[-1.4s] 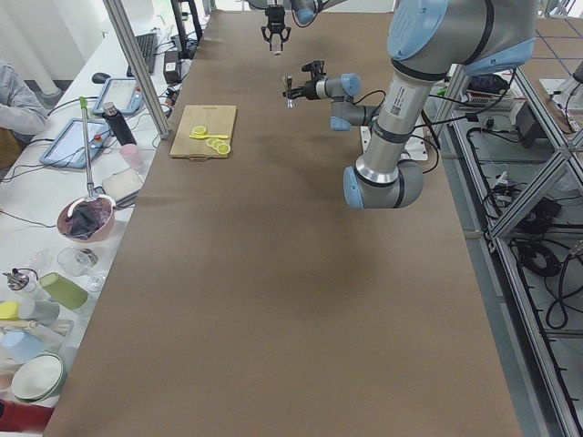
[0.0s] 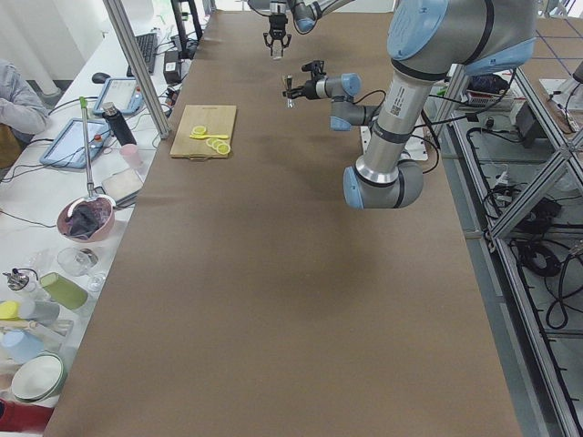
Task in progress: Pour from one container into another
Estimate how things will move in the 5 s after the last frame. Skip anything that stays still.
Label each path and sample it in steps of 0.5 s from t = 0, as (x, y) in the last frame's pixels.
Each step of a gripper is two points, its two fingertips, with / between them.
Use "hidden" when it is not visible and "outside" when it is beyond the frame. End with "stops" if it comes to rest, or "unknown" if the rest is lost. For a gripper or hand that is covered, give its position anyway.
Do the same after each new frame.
metal jigger: (289, 92) (286, 98) (283, 105) (280, 111) (271, 134) (263, 157) (259, 173) (254, 188) (256, 198) (260, 207) (264, 215)
small clear glass: (277, 51) (278, 52) (279, 53) (280, 55) (280, 59) (281, 64) (284, 70) (287, 76) (289, 79) (290, 82) (291, 84)
robot's left gripper: (284, 95)/(287, 93) (284, 94)/(287, 93) (280, 103)/(283, 101) (275, 114)/(278, 112) (267, 132)/(270, 130) (258, 161)/(261, 158) (253, 180)/(256, 178) (249, 192)/(252, 189) (254, 213)/(256, 209) (256, 220)/(258, 216) (261, 220)/(262, 216)
robot's right gripper: (285, 59)/(276, 59) (285, 60)/(277, 60) (286, 62)/(277, 61) (286, 63)/(277, 62) (285, 66)/(276, 65) (288, 72)/(279, 72) (292, 78)/(283, 78) (294, 84)/(286, 84) (296, 87)/(287, 86) (298, 89)/(289, 89) (298, 91)/(289, 91)

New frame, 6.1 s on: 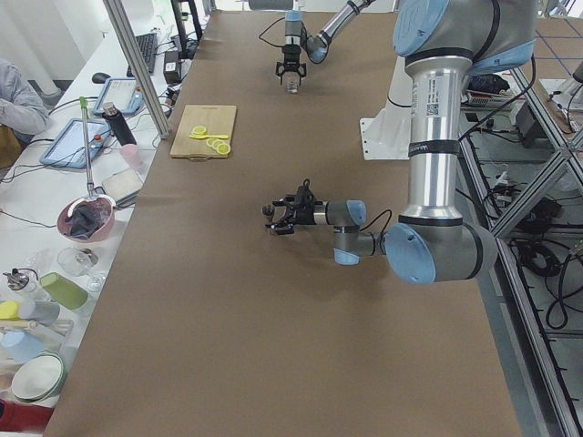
robot's left gripper: (267, 224)/(274, 204) (285, 219)/(293, 199) (295, 218)/(305, 198) (286, 229)/(296, 207) (270, 264)/(273, 239) (272, 296)/(273, 267) (277, 309)/(275, 277) (278, 304)/(277, 270) (281, 316)/(278, 282) (282, 324)/(279, 290) (284, 328)/(280, 294)
robot's right gripper: (302, 88)/(285, 87) (301, 83)/(284, 81) (308, 74)/(291, 73) (304, 55)/(288, 51) (292, 37)/(281, 32) (290, 22)/(284, 14) (295, 11)/(294, 4) (300, 6)/outside (299, 9)/(300, 0) stops

